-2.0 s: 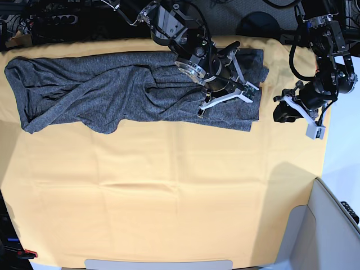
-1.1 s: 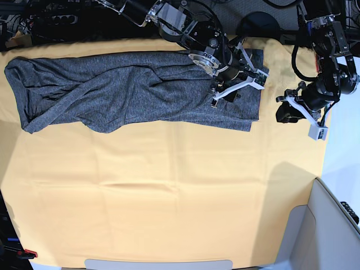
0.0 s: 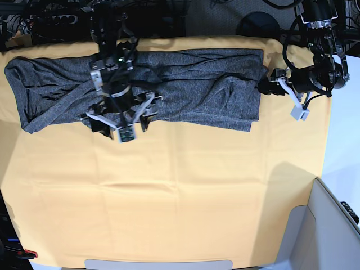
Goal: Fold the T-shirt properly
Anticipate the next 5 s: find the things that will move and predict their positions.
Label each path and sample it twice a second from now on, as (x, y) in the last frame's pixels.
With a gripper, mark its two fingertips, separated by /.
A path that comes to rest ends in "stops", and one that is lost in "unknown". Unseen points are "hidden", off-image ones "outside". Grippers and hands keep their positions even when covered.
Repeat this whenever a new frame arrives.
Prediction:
grey T-shirt: (135, 89) (135, 89) (135, 89) (133, 89) (132, 89) (117, 89) (105, 89) (95, 89) (90, 89) stops
robot's left gripper: (267, 90)/(259, 89) (260, 93)/(252, 91) (255, 90)/(247, 89) (236, 91)/(228, 89) (234, 89)/(232, 89) (191, 94)/(190, 93) (148, 100)/(147, 99) (125, 102)/(124, 101) (113, 103)/(112, 102) (100, 101)/(92, 93) (129, 123)/(124, 118)
robot's right gripper: (143, 123)/(117, 130) (88, 116)/(64, 112) (87, 114)/(63, 110) (87, 113)/(63, 110) (84, 113)/(60, 109) (45, 101)/(25, 91) (39, 92)/(20, 81) (36, 86)/(17, 76) (37, 86)/(18, 75) (41, 82)/(22, 72) (46, 95)/(26, 85)

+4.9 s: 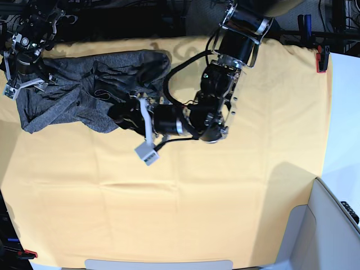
robot's left gripper: (114, 118)/(109, 111) (166, 106)/(166, 106) (179, 92)/(178, 92) (159, 95)/(158, 95) (134, 95)/(133, 95) (105, 95)/(105, 94) (131, 106)/(130, 106) (144, 92)/(144, 92) (142, 96)/(141, 96) (133, 96)/(133, 95) (108, 82)/(107, 81)
robot's right gripper: (42, 87)/(23, 77) (61, 104)/(39, 96) (61, 106)/(39, 99) (61, 107)/(39, 99) (61, 103)/(39, 96) (61, 102)/(39, 95) (62, 102)/(40, 95) (30, 102)/(10, 92) (17, 91)/outside (16, 90)/outside (20, 85)/outside

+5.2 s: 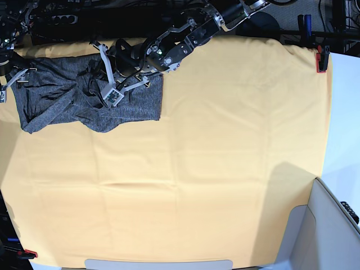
robot's left gripper: (97, 73)/(96, 72) (102, 88)/(101, 88) (140, 91)/(139, 91) (107, 75)/(106, 75) (97, 68)/(96, 67) (122, 104)/(121, 104) (118, 92)/(117, 92) (99, 71)/(99, 71) (87, 74)/(86, 73) (120, 84)/(119, 84) (146, 97)/(145, 97)
robot's right gripper: (21, 84)/outside (24, 83)/(2, 82) (27, 83)/(5, 83) (33, 83)/(11, 83) (34, 82)/(13, 81) (34, 82)/(13, 82) (37, 81)/(15, 80) (37, 81)/(16, 81) (47, 95)/(24, 95) (109, 108)/(92, 115) (111, 87)/(102, 91)

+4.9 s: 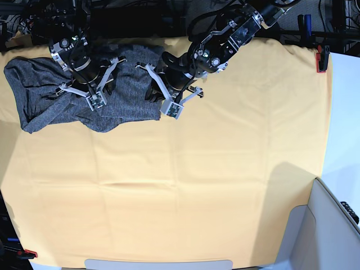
grey T-shirt: (86, 87) (86, 87) (86, 87) (81, 89) (76, 92) stops
robot's left gripper: (147, 97)/(146, 97) (146, 96)/(145, 96) (146, 96)/(145, 96) (146, 92)/(145, 91) (146, 89)/(145, 89) (128, 96)/(128, 96) (129, 82)/(128, 82) (131, 82)/(130, 82) (132, 81)/(132, 81) stops
robot's right gripper: (111, 90)/(102, 94) (111, 85)/(102, 89) (127, 81)/(119, 86) (101, 92)/(93, 95) (97, 97)/(89, 101) (102, 95)/(94, 99) (114, 94)/(107, 98) (97, 95)/(90, 99) (84, 100)/(77, 104) (66, 117)/(58, 121) (10, 109)/outside

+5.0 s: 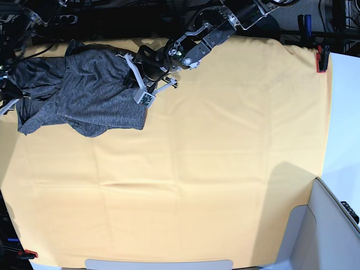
grey T-shirt: (78, 91) (79, 91) (80, 91) (81, 91) (83, 91) (97, 91) (117, 91) (125, 90) stops
robot's left gripper: (135, 81)/(134, 81) (137, 81)/(136, 81) (137, 81)/(136, 81) (137, 81)/(137, 81) (137, 81)/(137, 81) (157, 103)/(156, 103) (179, 96)/(178, 96) (186, 94)/(185, 94) (186, 94)/(185, 94) (186, 91)/(185, 91) (185, 90)/(184, 90)
robot's right gripper: (10, 109)/outside (18, 96)/(3, 92) (30, 105)/(16, 101) (45, 101)/(29, 99) (43, 95)/(35, 95) (53, 95)/(52, 95) (110, 110)/(108, 111) (146, 98)/(144, 99) (152, 94)/(134, 104) (74, 105)/(62, 104) (88, 93)/(82, 93)

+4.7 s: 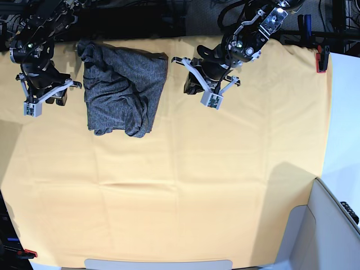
grey T-shirt: (124, 89) (125, 89) (125, 90) (126, 90) (127, 89) (127, 88) (128, 89) (130, 89) (133, 88) stops
robot's left gripper: (185, 90)/(184, 90) (185, 90)/(184, 90) (185, 90)/(184, 90) (185, 90)/(184, 90) (185, 91)/(184, 90) (185, 90)/(184, 90) (185, 90)/(184, 90) (185, 90)/(185, 90) (191, 94)/(190, 94) (199, 90)/(190, 88) (196, 88)/(186, 86)
robot's right gripper: (68, 100)/(59, 98) (92, 94)/(89, 94) (123, 87)/(119, 88) (147, 69)/(144, 71) (161, 79)/(158, 82) (126, 108)/(125, 108) (130, 108)/(130, 108) (160, 115)/(160, 115) (129, 137)/(129, 137) (89, 135)/(77, 137) (91, 133)/(80, 133)

